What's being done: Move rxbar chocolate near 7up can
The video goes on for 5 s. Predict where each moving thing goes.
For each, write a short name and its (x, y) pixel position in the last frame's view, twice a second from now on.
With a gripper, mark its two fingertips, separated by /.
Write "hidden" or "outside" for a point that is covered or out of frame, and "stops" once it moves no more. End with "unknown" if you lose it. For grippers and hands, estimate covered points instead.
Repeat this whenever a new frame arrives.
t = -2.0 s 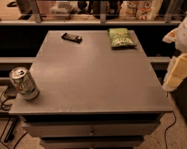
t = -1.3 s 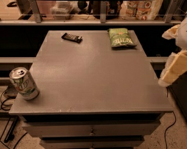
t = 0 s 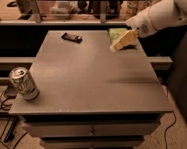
robot gripper: (112, 50)/(126, 22) (107, 48)/(121, 22) (98, 47)/(113, 22) (90, 48)/(104, 24) (81, 48)/(95, 27) (74, 48)/(88, 29) (71, 47)/(85, 30) (67, 46)/(82, 31) (66, 45)/(80, 32) (67, 43)/(79, 33) (70, 40)/(76, 34)

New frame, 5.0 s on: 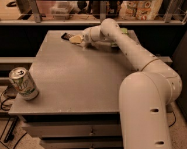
robot gripper: (70, 40)/(76, 34) (72, 38)/(75, 35) stops

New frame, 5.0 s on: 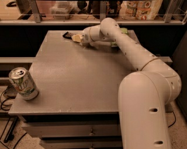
black rxbar chocolate bar: (72, 37) (72, 37) (72, 37) (72, 37) (72, 37) (72, 37) (72, 37) (71, 37) (69, 38) (63, 39) (58, 42)
robot gripper: (72, 38)/(75, 35) (66, 43)/(78, 33) (65, 43)/(80, 30) (63, 41)/(78, 28) (63, 40)/(79, 29) (65, 41)/(80, 29) (65, 42)/(80, 30) (66, 41)/(77, 32) (69, 38)/(72, 36) (64, 39)/(67, 36) (61, 39)/(64, 37)

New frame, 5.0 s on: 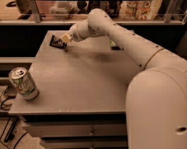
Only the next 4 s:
black rxbar chocolate bar: (58, 42) (53, 54) (51, 58) (47, 61) (42, 67) (42, 71) (41, 75) (43, 77) (45, 79)
robot gripper: (61, 39)/(64, 37) (57, 52)/(59, 49) (55, 56)/(57, 53) (51, 58)/(54, 56) (46, 64)/(49, 61) (45, 67)/(48, 64) (44, 71)/(47, 68) (44, 74)/(50, 67) (38, 82)/(53, 62)

